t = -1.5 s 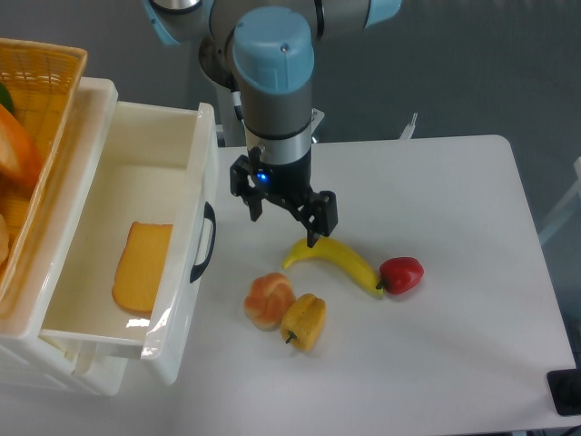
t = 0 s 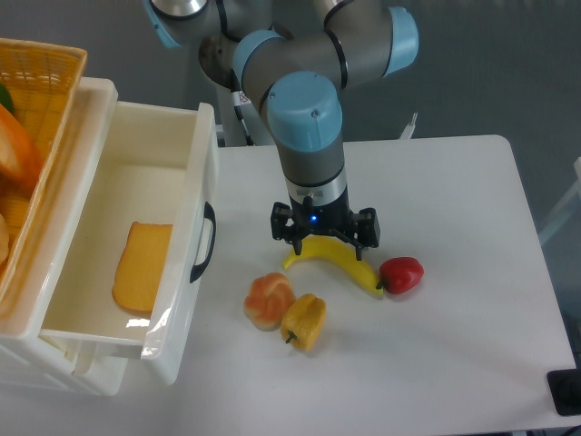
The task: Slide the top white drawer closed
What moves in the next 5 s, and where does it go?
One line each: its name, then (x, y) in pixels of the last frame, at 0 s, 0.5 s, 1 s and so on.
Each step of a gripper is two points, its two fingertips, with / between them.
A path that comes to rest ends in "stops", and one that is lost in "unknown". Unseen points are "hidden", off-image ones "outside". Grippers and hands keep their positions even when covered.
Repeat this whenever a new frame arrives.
top white drawer: (133, 236) (133, 236) (133, 236) (133, 236) (133, 236) (132, 236) (128, 235) (115, 233) (104, 232) (96, 231) (87, 229)
slice of toast: (143, 268) (143, 268) (143, 268) (143, 268) (143, 268) (141, 268) (136, 266) (117, 264) (106, 263) hidden hidden
gripper: (358, 254)/(302, 249) (351, 258)/(297, 253) (324, 264)/(272, 256) (303, 273)/(252, 265) (296, 270)/(245, 261) (285, 269)/(235, 259) (278, 267)/(228, 256) (263, 267)/(213, 254) (242, 268)/(191, 252) (221, 267)/(172, 248) (214, 265)/(165, 246)

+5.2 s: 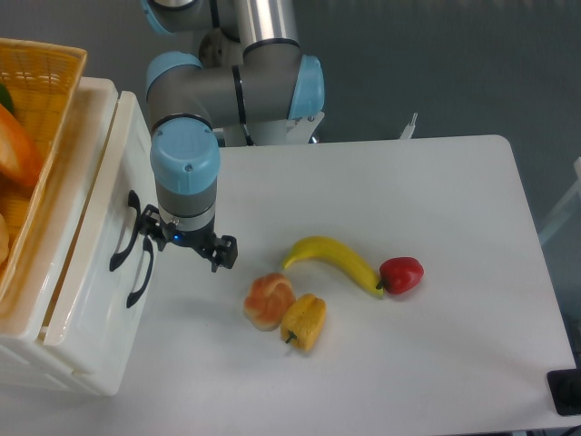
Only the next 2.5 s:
gripper: (214, 265)/(165, 246) (208, 265)/(159, 245) (210, 265)/(161, 245) (273, 273)/(219, 257) (380, 256)/(328, 236) (450, 212)/(397, 190)

